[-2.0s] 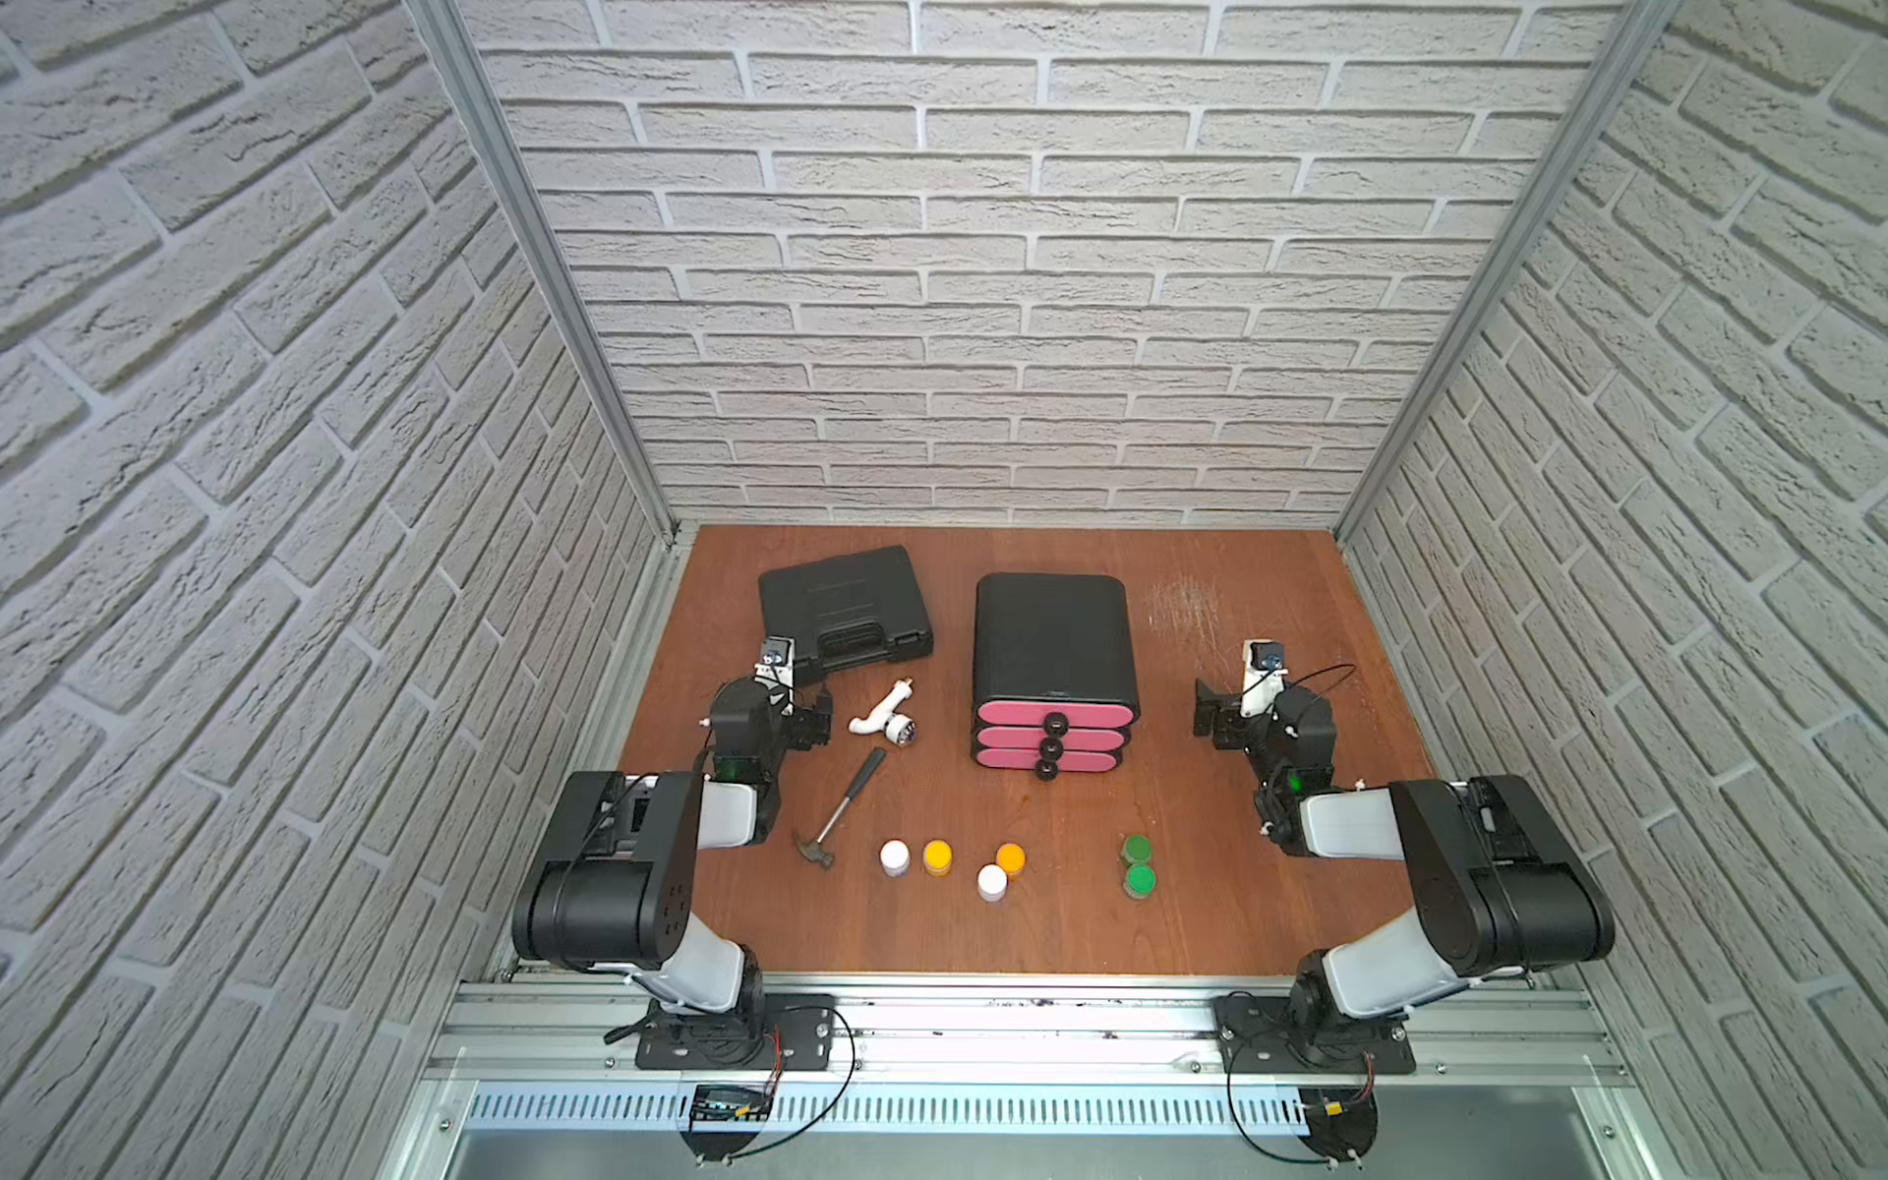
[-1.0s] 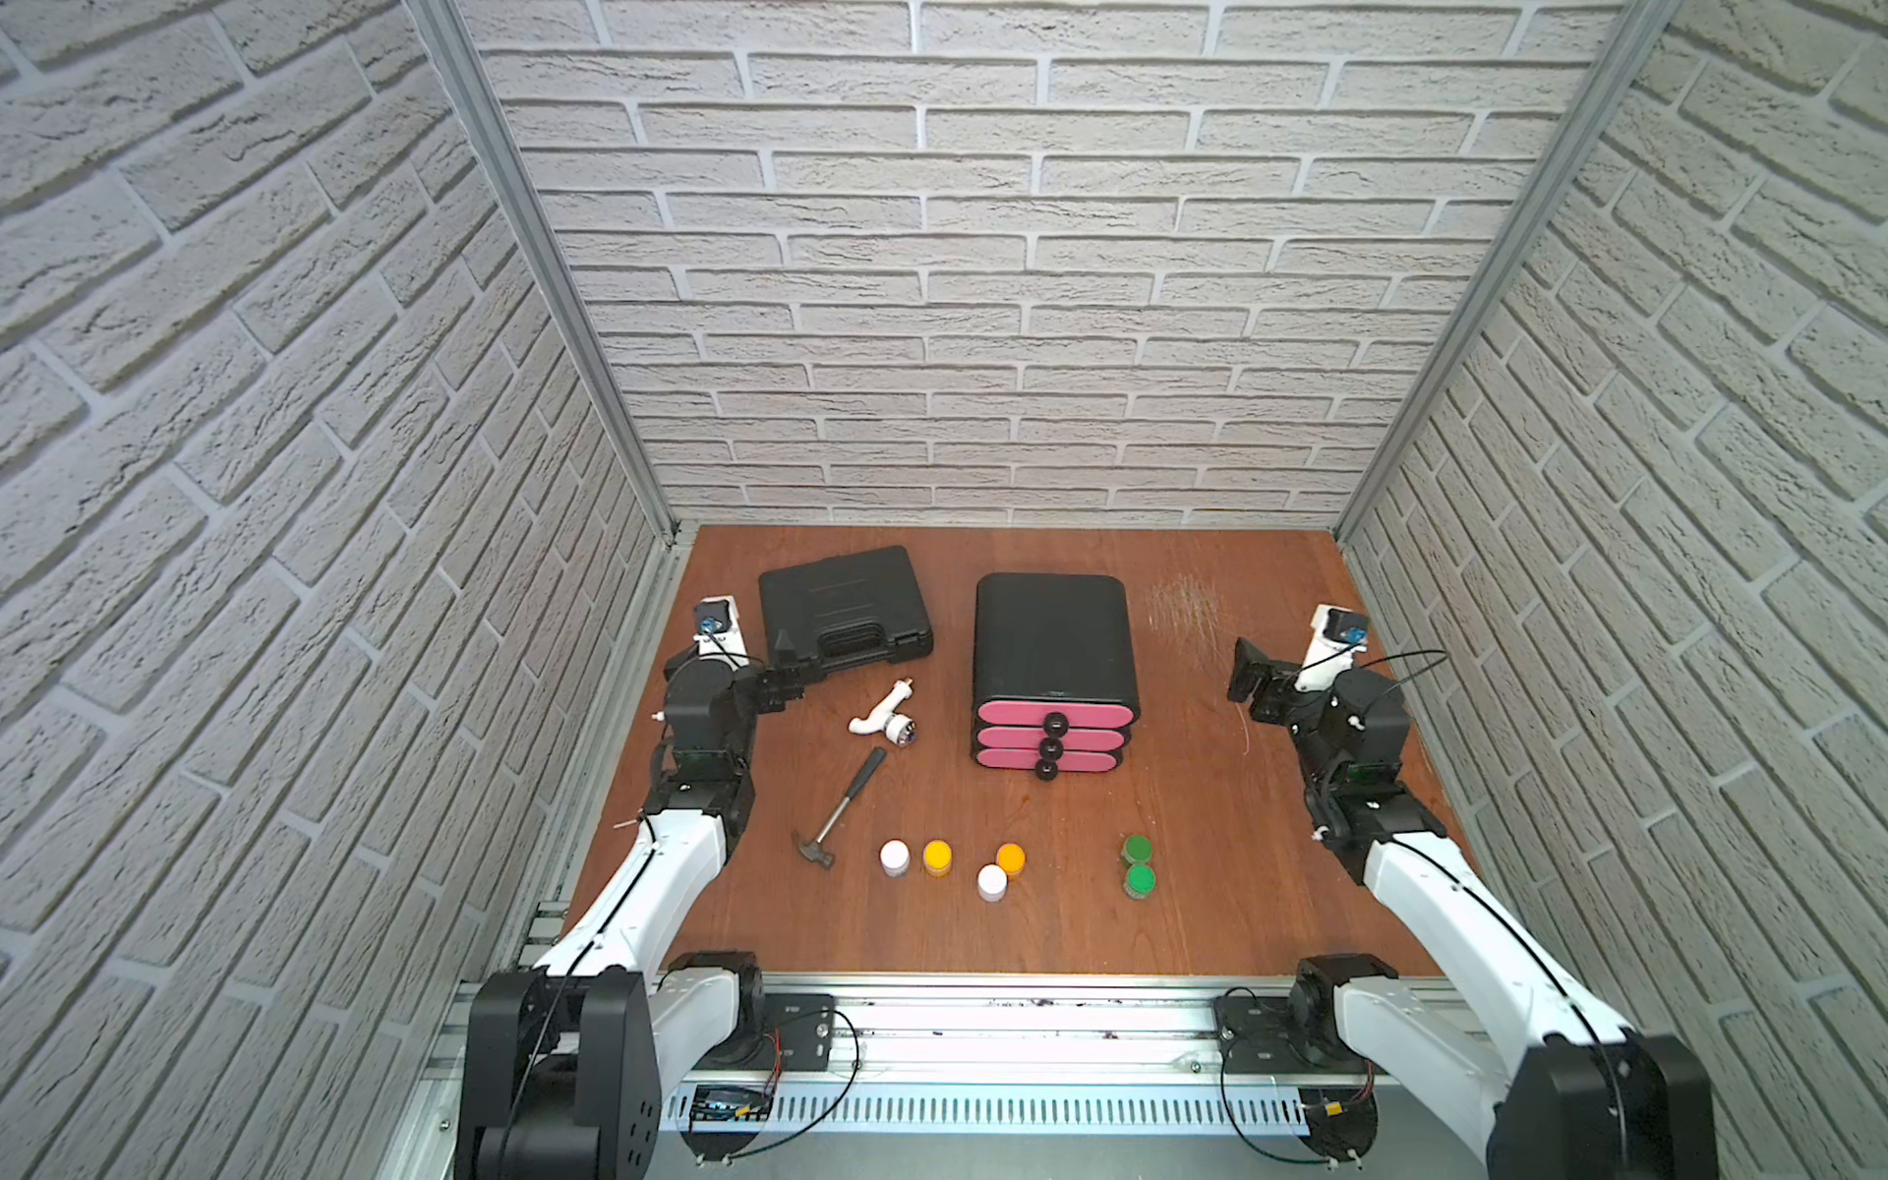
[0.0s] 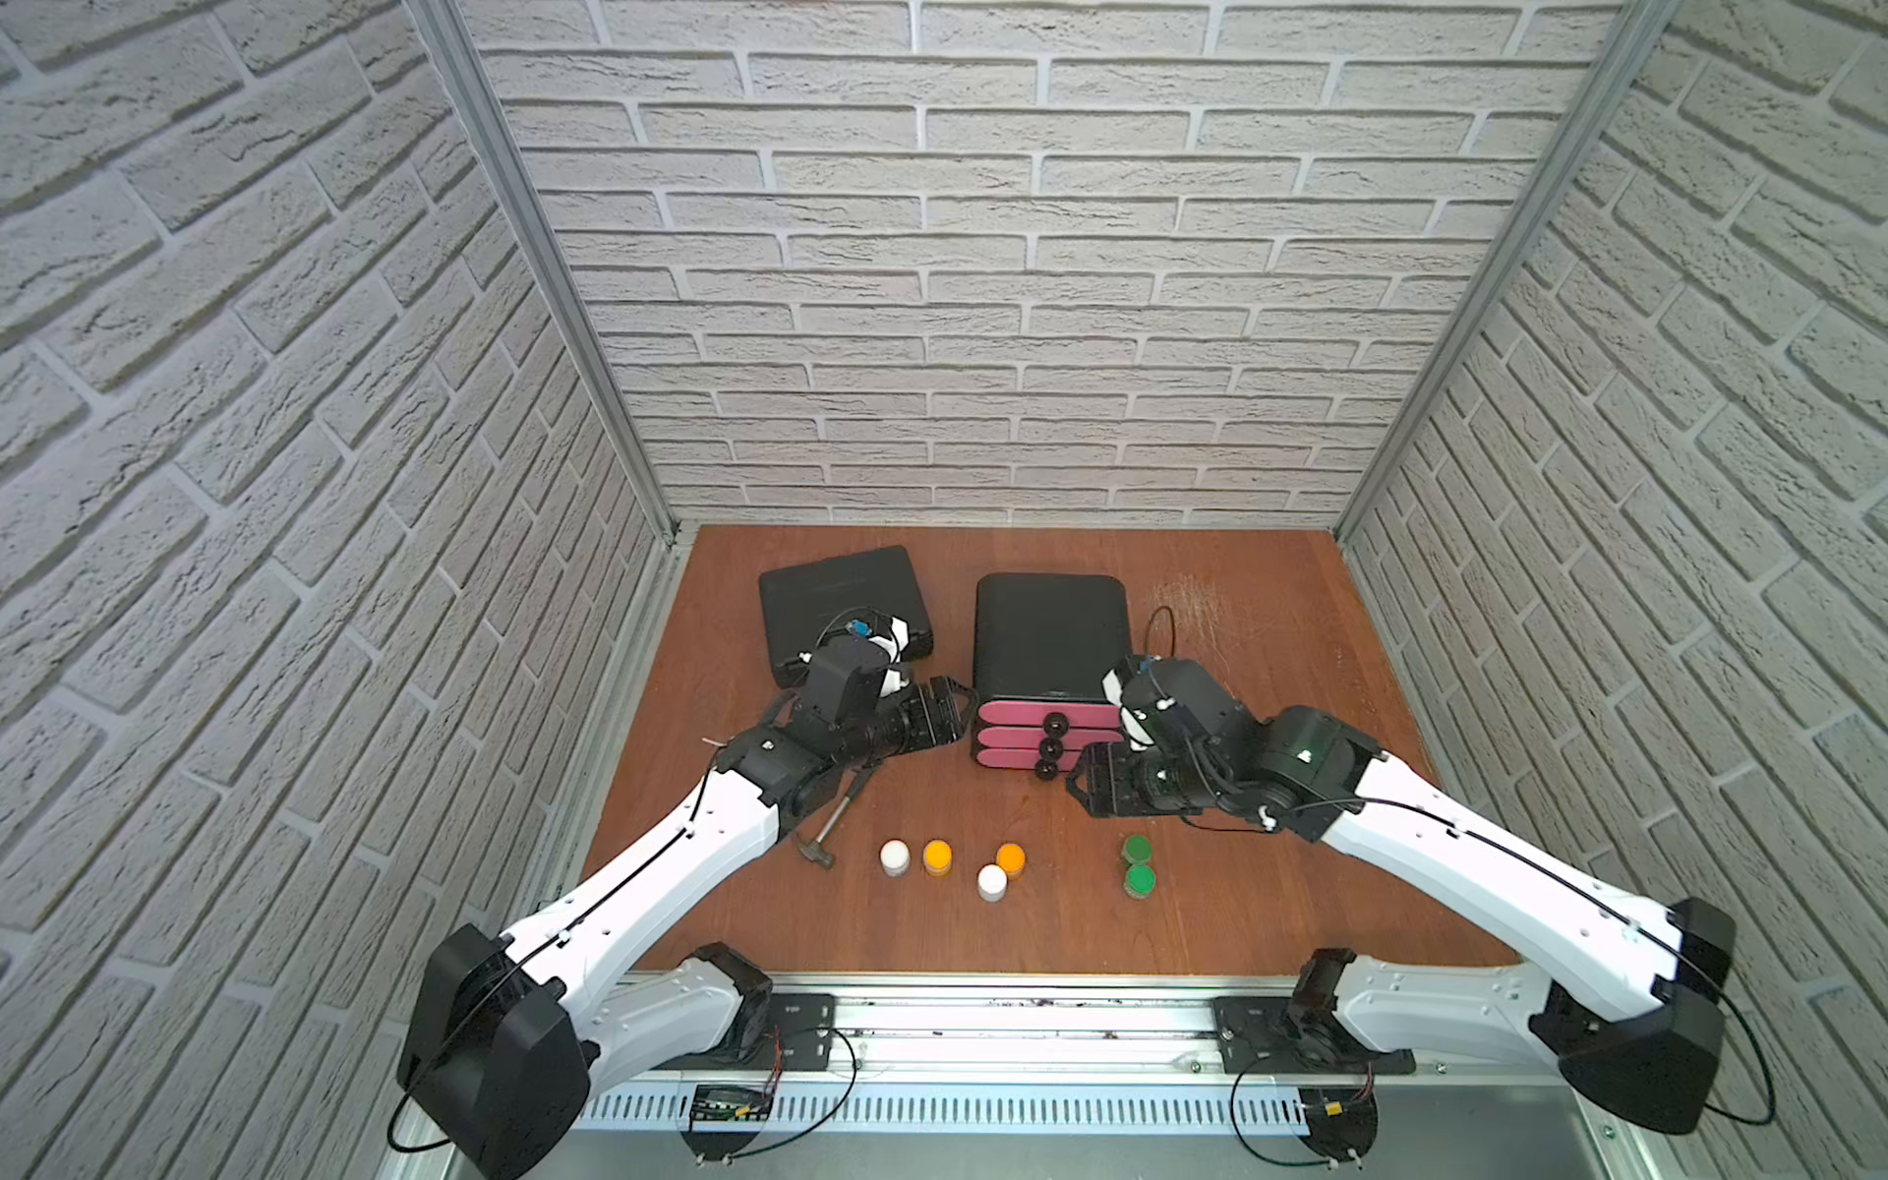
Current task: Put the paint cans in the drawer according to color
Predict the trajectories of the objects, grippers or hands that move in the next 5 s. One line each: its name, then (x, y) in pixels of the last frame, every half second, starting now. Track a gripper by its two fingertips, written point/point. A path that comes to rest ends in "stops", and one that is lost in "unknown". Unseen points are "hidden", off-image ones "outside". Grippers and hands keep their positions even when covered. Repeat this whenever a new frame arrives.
robot's left gripper: (925, 711)/(974, 697) (946, 711)/(990, 692) (960, 705)/(1001, 687) (968, 700)/(1005, 684) (976, 694)/(1007, 679) (982, 688)/(1012, 673) (986, 685)/(1017, 669) (986, 685)/(1017, 669) (986, 685)/(1017, 669) (972, 689)/(1010, 671) (923, 689)/(962, 671)
robot's right gripper: (1068, 781)/(1118, 781) (1024, 735)/(1076, 737) (1034, 733)/(1081, 735) (1040, 735)/(1076, 735) (1040, 729)/(1070, 729) (1048, 728)/(1071, 728) (1055, 748)/(1078, 749) (1057, 766)/(1080, 765) (1059, 779)/(1082, 778) (1052, 755)/(1105, 748) (1147, 876)/(1196, 871)

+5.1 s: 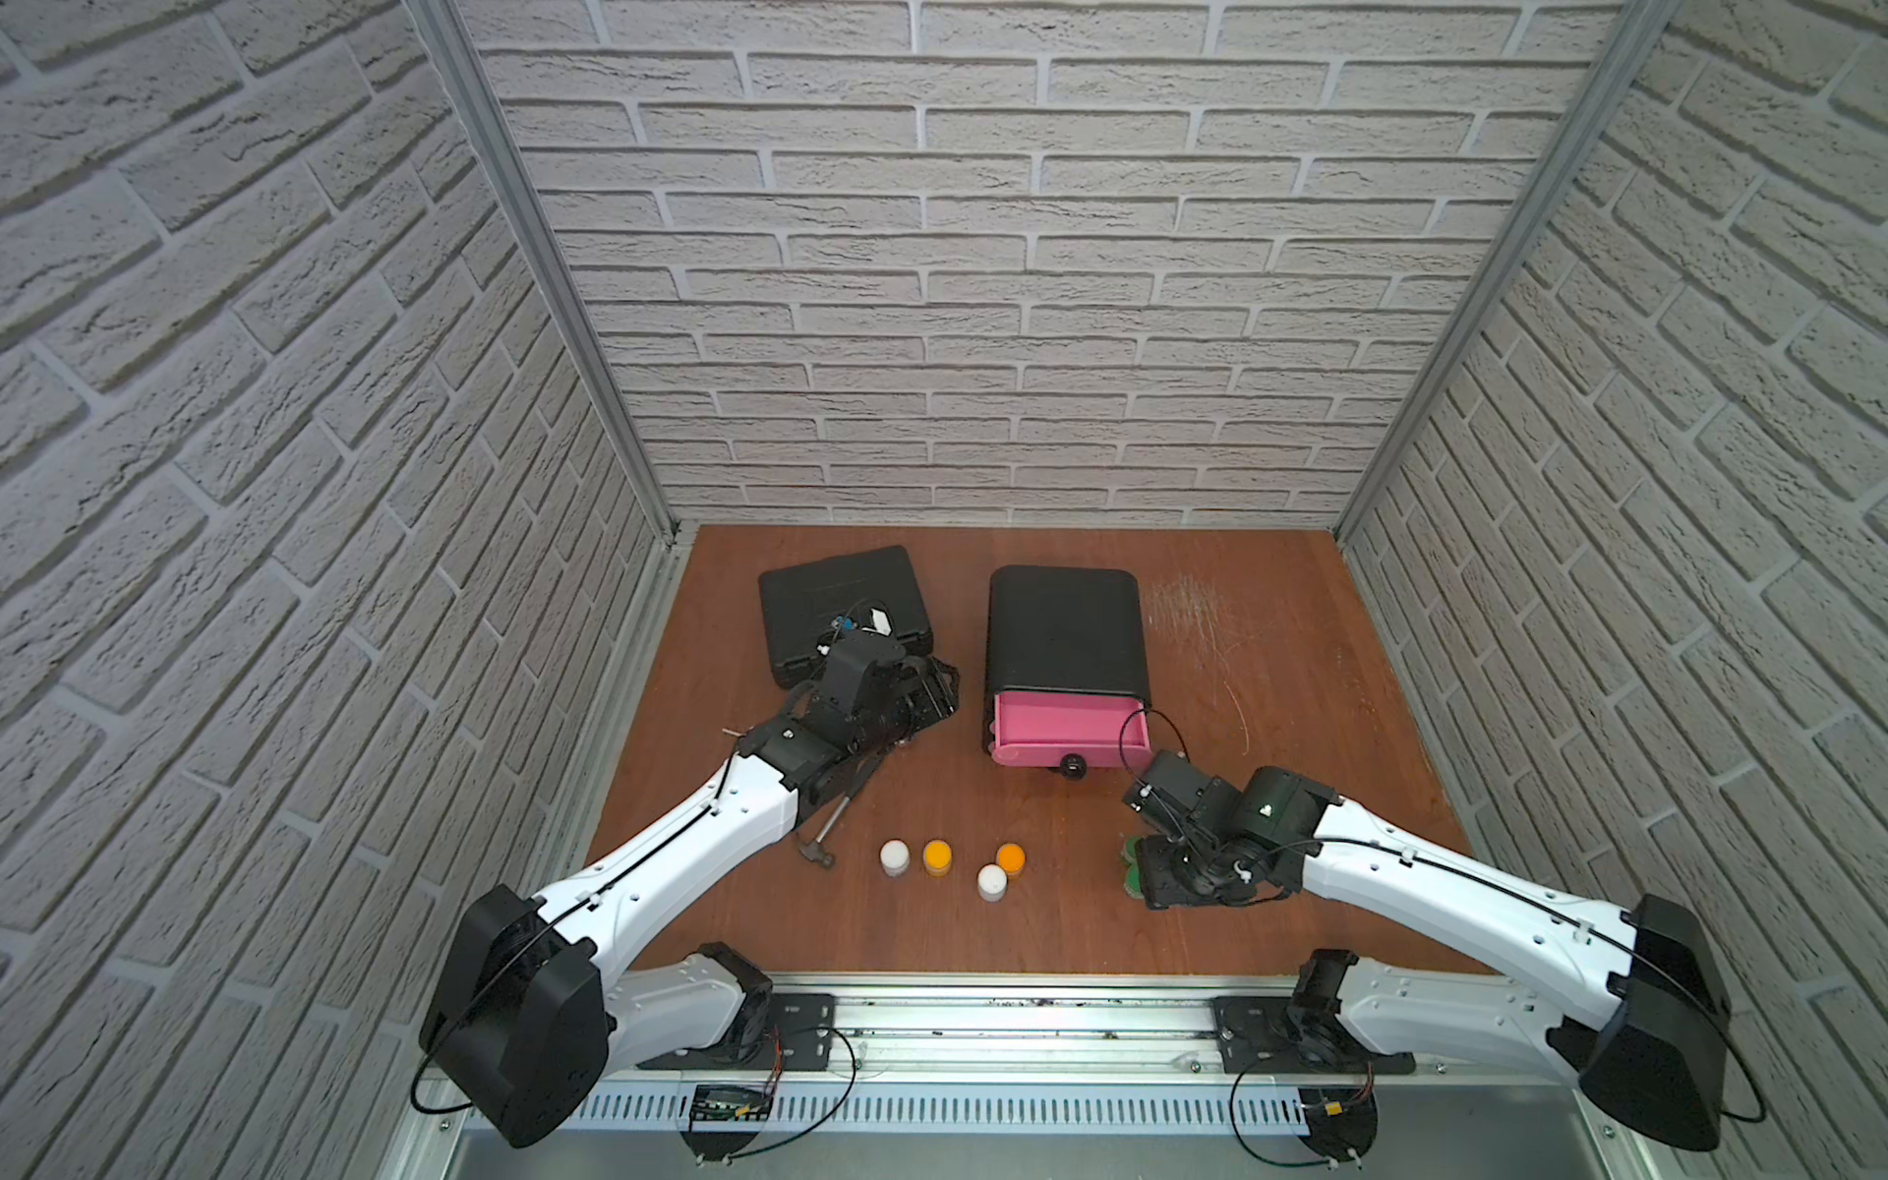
robot's left gripper: (917, 694)/(956, 674) (910, 699)/(949, 678) (908, 697)/(945, 676) (907, 696)/(944, 676) (908, 698)/(944, 678) (909, 699)/(945, 678) (913, 704)/(949, 684) (911, 714)/(949, 694) (932, 718)/(976, 702) stops
robot's right gripper: (1143, 887)/(1191, 884) (1117, 891)/(1160, 889) (1115, 881)/(1151, 880) (1119, 875)/(1151, 874) (1121, 876)/(1147, 875) (1138, 880)/(1165, 878) (1157, 805)/(1186, 800) (1093, 702)/(1119, 697) (1088, 710)/(1114, 704) (1094, 725)/(1120, 719) (1086, 716)/(1129, 705)

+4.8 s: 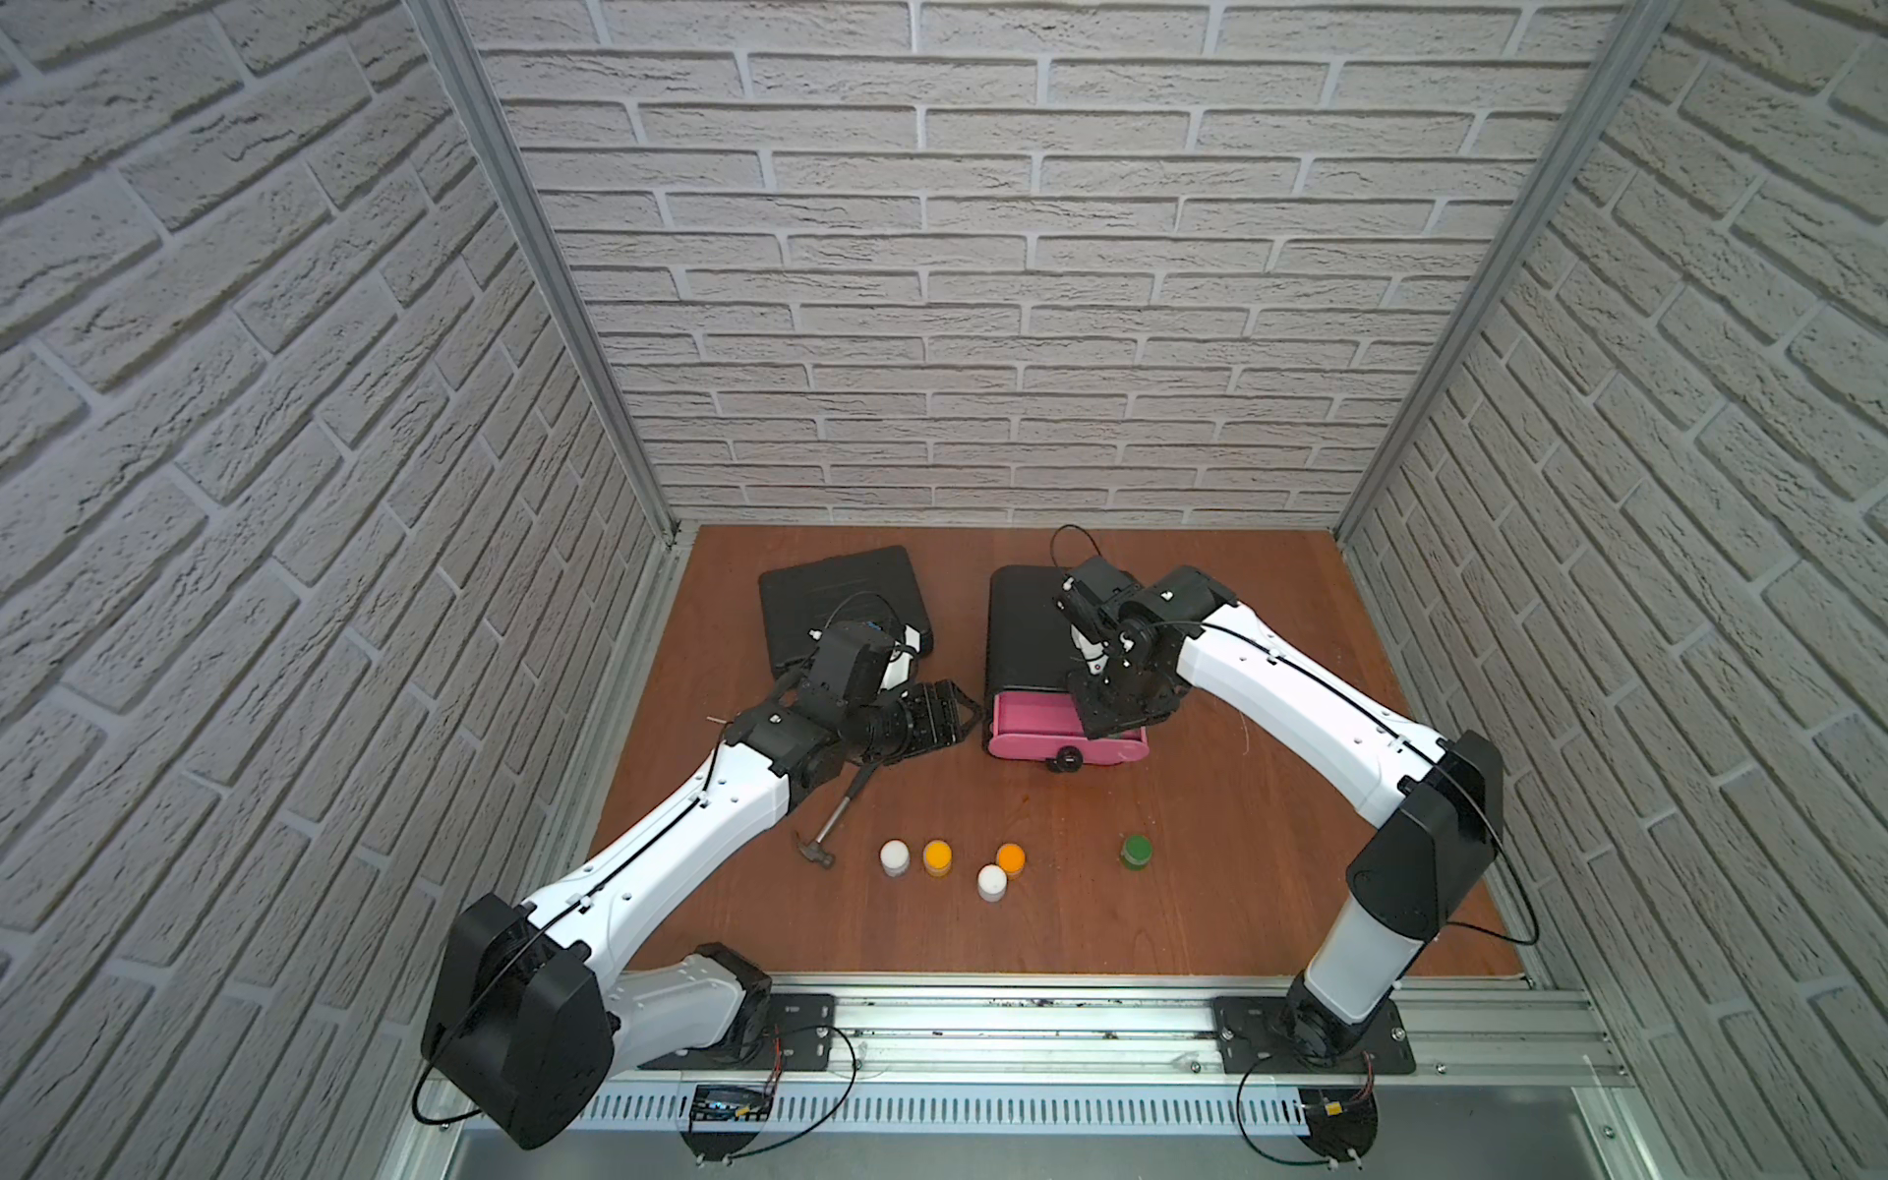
robot's right gripper: (1090, 727)/(1125, 719) (1109, 705)/(1155, 695) (1193, 847)/(1240, 842) (1138, 872)/(1185, 868) (1121, 875)/(1168, 868) (1117, 863)/(1160, 855) (1114, 856)/(1150, 847) (1121, 854)/(1149, 847) (1124, 857)/(1148, 850) (1140, 859)/(1164, 851) (1126, 761)/(1152, 752)

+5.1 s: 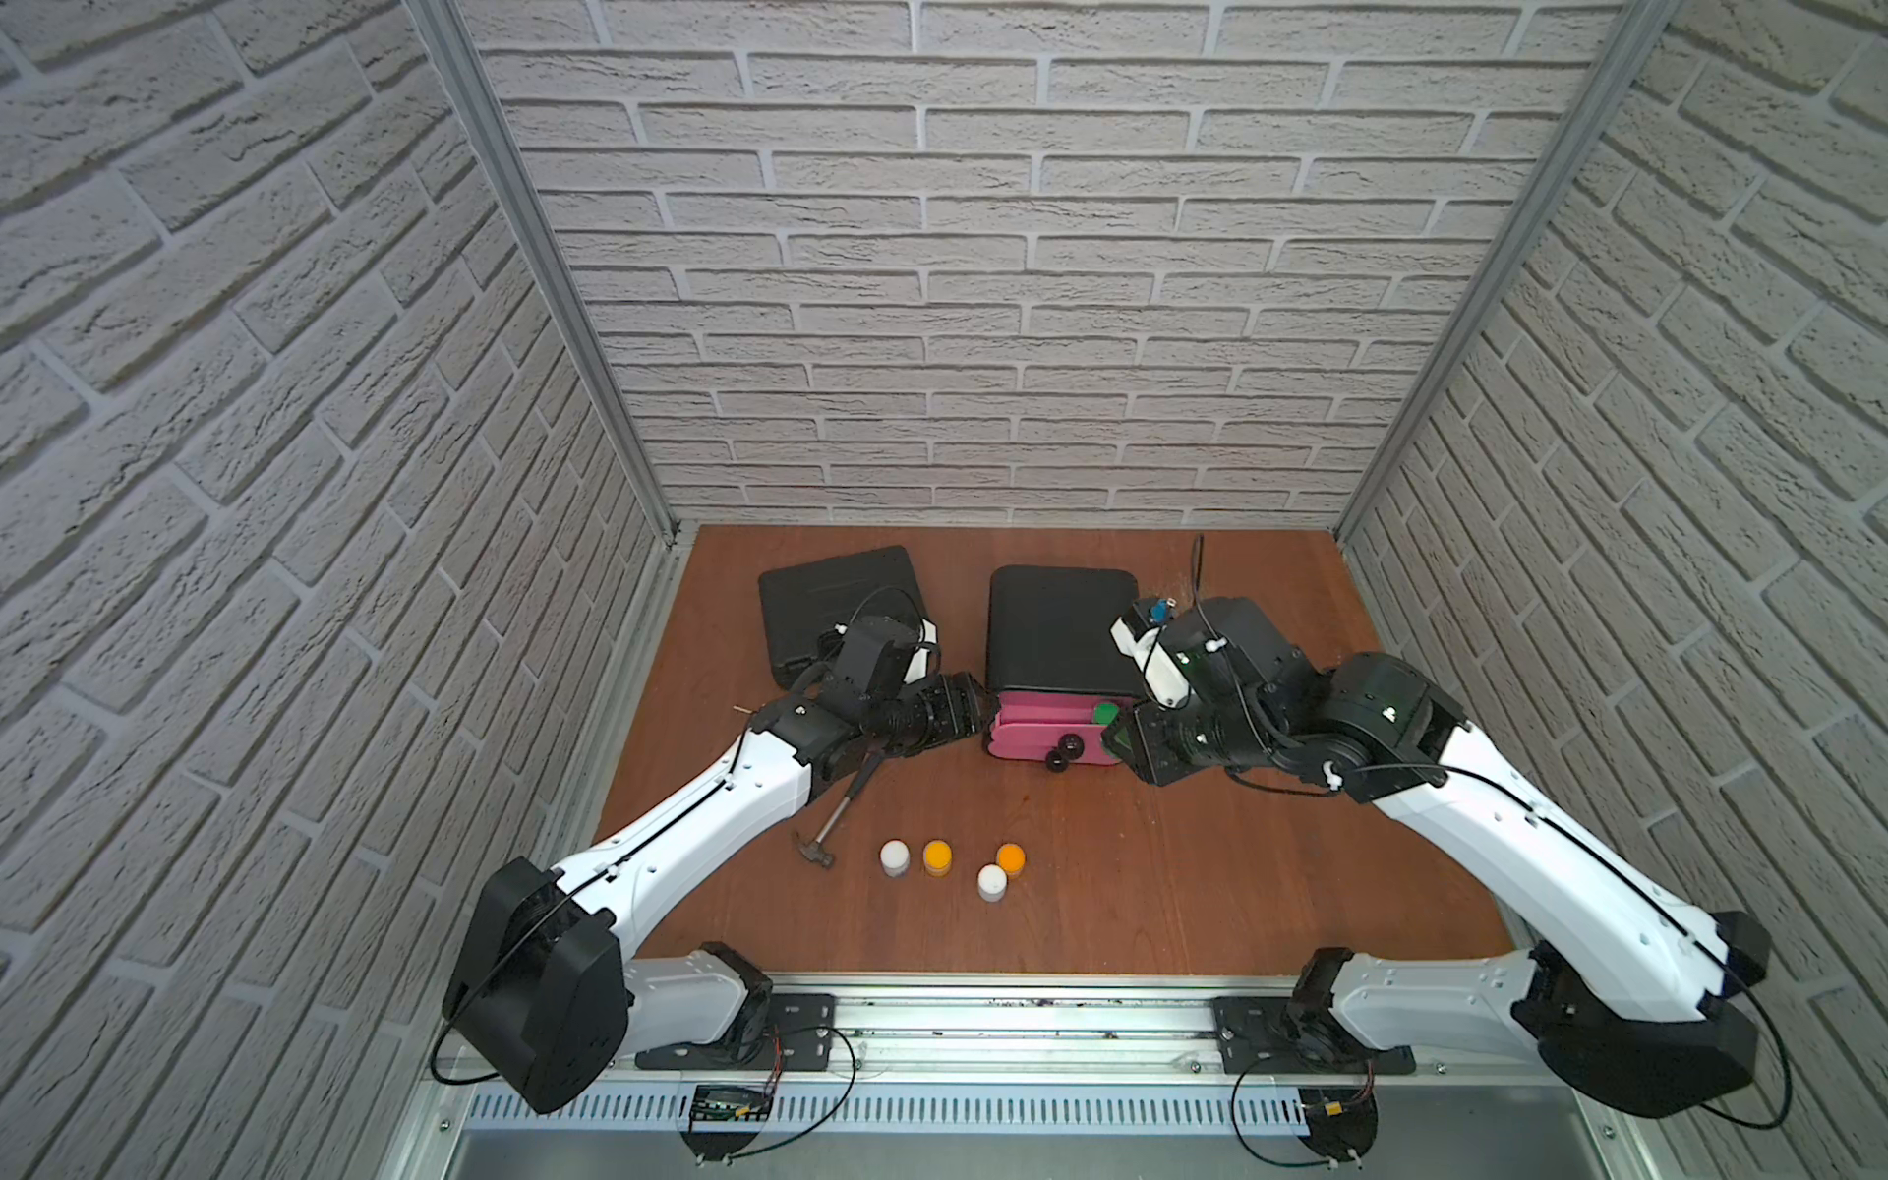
robot's left gripper: (958, 723)/(1000, 707) (967, 732)/(1009, 718) (972, 738)/(1011, 726) (962, 731)/(1006, 720) (918, 716)/(961, 696) (917, 720)/(960, 699) (919, 721)/(961, 701) (931, 723)/(971, 703) (918, 732)/(959, 710) (908, 744)/(948, 722) (913, 758)/(953, 736)
robot's right gripper: (1106, 737)/(1132, 728) (1053, 697)/(1079, 688) (1053, 691)/(1078, 682) (1040, 708)/(1065, 698) (1039, 721)/(1063, 710) (1041, 727)/(1067, 714) (1045, 712)/(1082, 695) (1124, 787)/(1139, 782) (1088, 766)/(1098, 764) (1084, 733)/(1094, 731) (1081, 710)/(1092, 709)

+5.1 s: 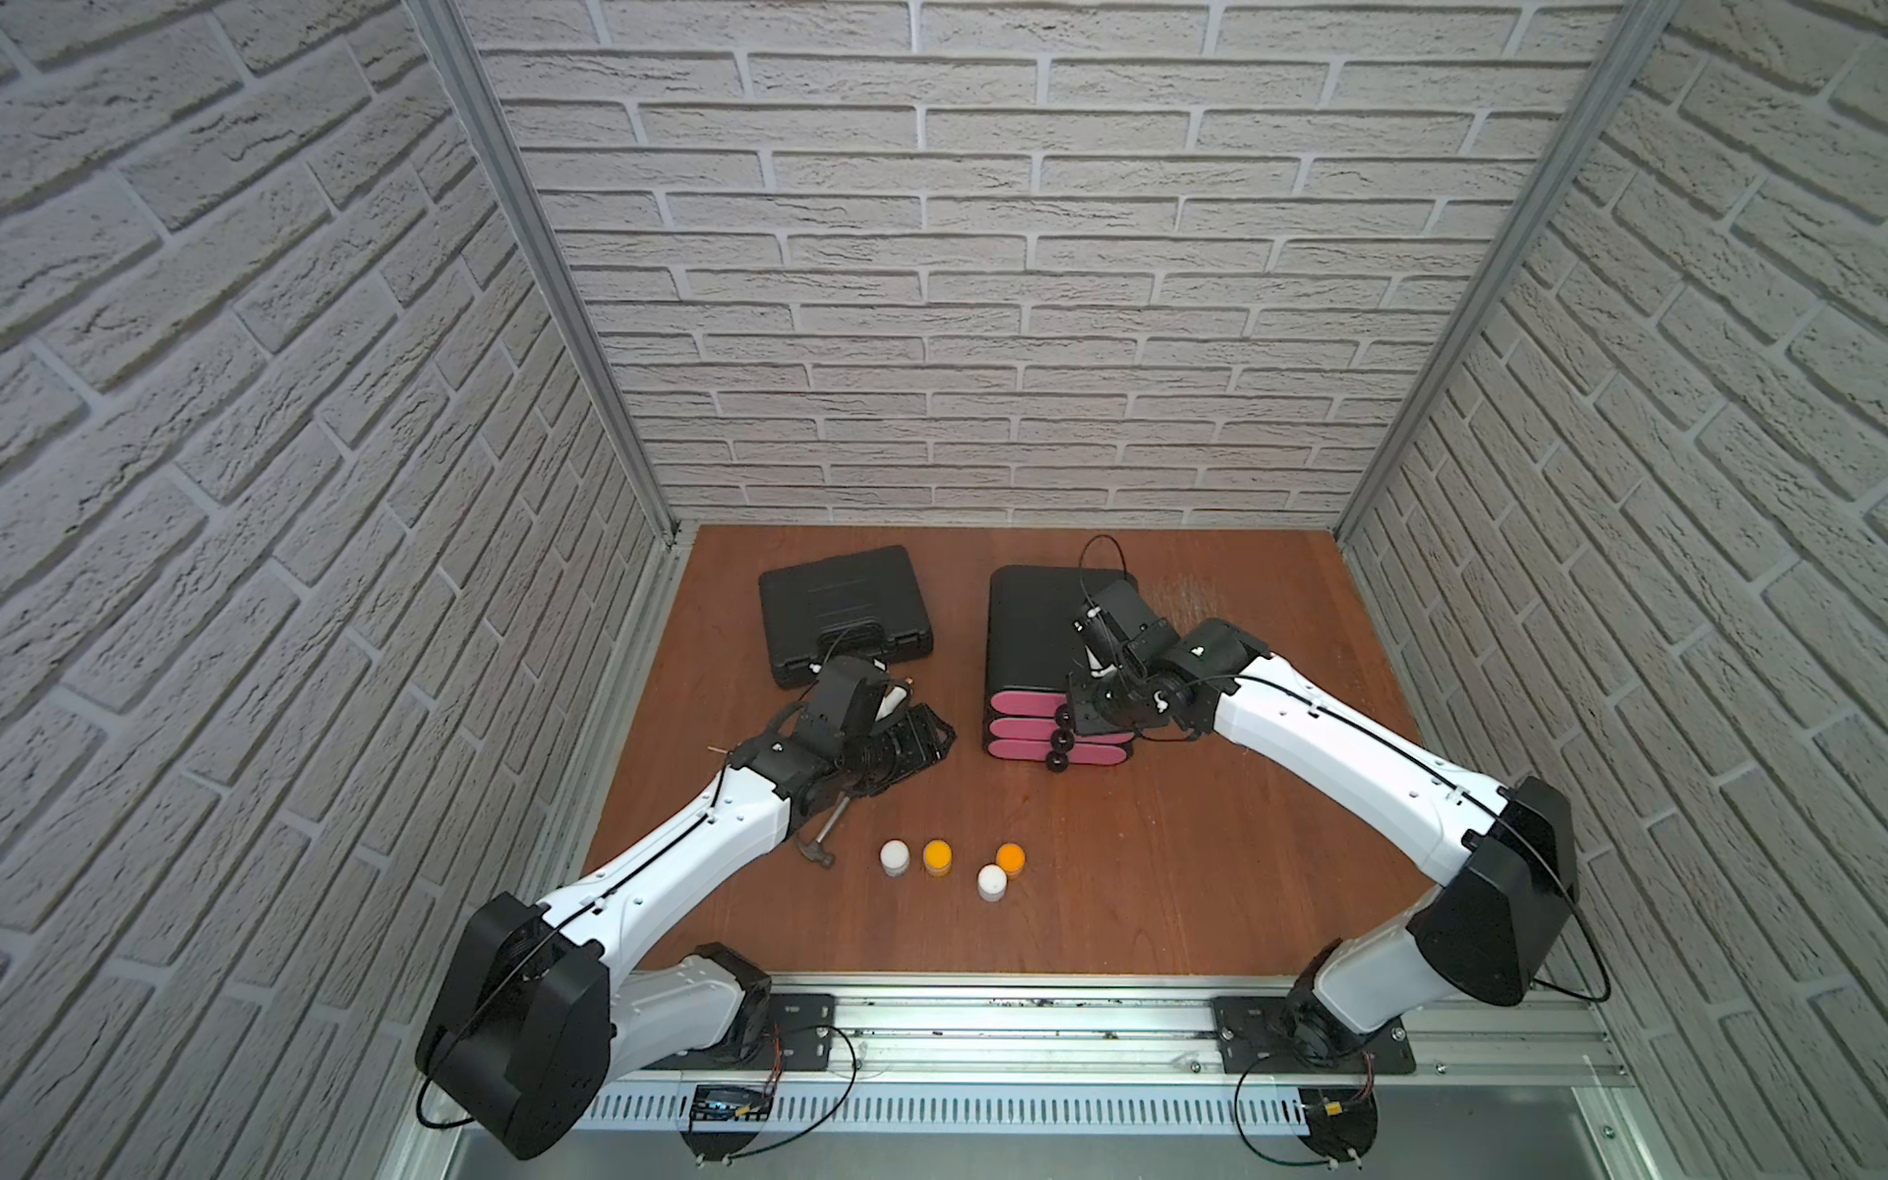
robot's left gripper: (915, 758)/(955, 737) (932, 765)/(971, 746) (964, 757)/(999, 739) (967, 748)/(1000, 729) (977, 743)/(1010, 725) (973, 733)/(1005, 715) (932, 708)/(961, 688) (966, 714)/(991, 694) (995, 719)/(1021, 699) (950, 717)/(977, 695) (935, 727)/(961, 705)
robot's right gripper: (1080, 709)/(1092, 708) (1079, 709)/(1097, 708) (1091, 783)/(1127, 786) (1058, 762)/(1091, 769) (1095, 769)/(1128, 769) (1075, 764)/(1109, 757) (1085, 768)/(1119, 762) (1107, 771)/(1142, 766) (1107, 770)/(1141, 766) (1084, 747)/(1116, 738) (1089, 739)/(1119, 730)

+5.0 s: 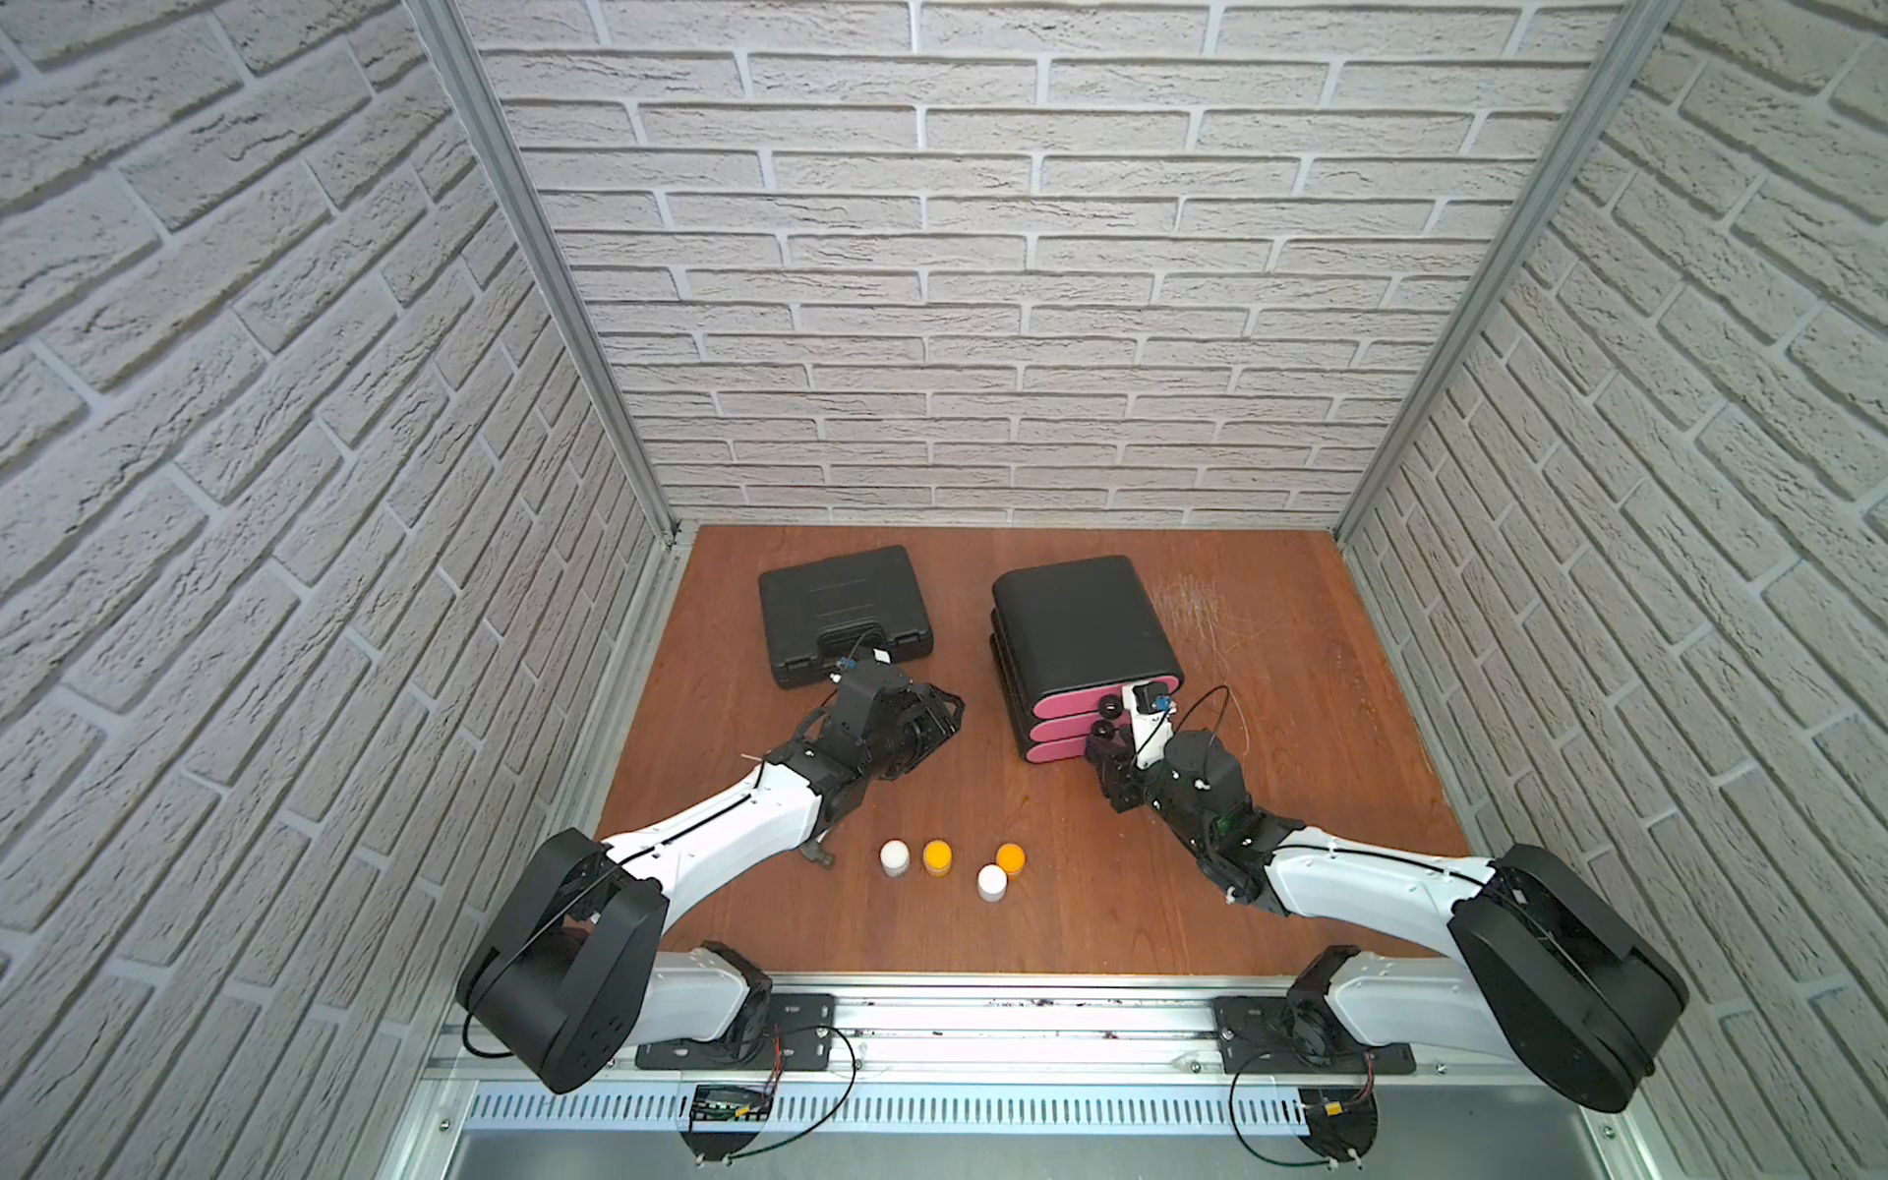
robot's left gripper: (935, 727)/(962, 704) (931, 728)/(957, 705) (929, 727)/(956, 704) (931, 727)/(957, 704) (931, 725)/(957, 702) (930, 725)/(956, 701) (928, 726)/(955, 703) (898, 731)/(929, 709) (849, 766)/(881, 741) stops
robot's right gripper: (1089, 740)/(1119, 730) (1088, 735)/(1114, 727) (1091, 737)/(1111, 730) (1110, 759)/(1130, 752) (1128, 778)/(1147, 771) (1132, 780)/(1170, 770) (1143, 769)/(1190, 764) (1067, 798)/(1107, 781) (987, 836)/(1026, 815) (979, 848)/(1018, 828) (995, 864)/(1031, 848)

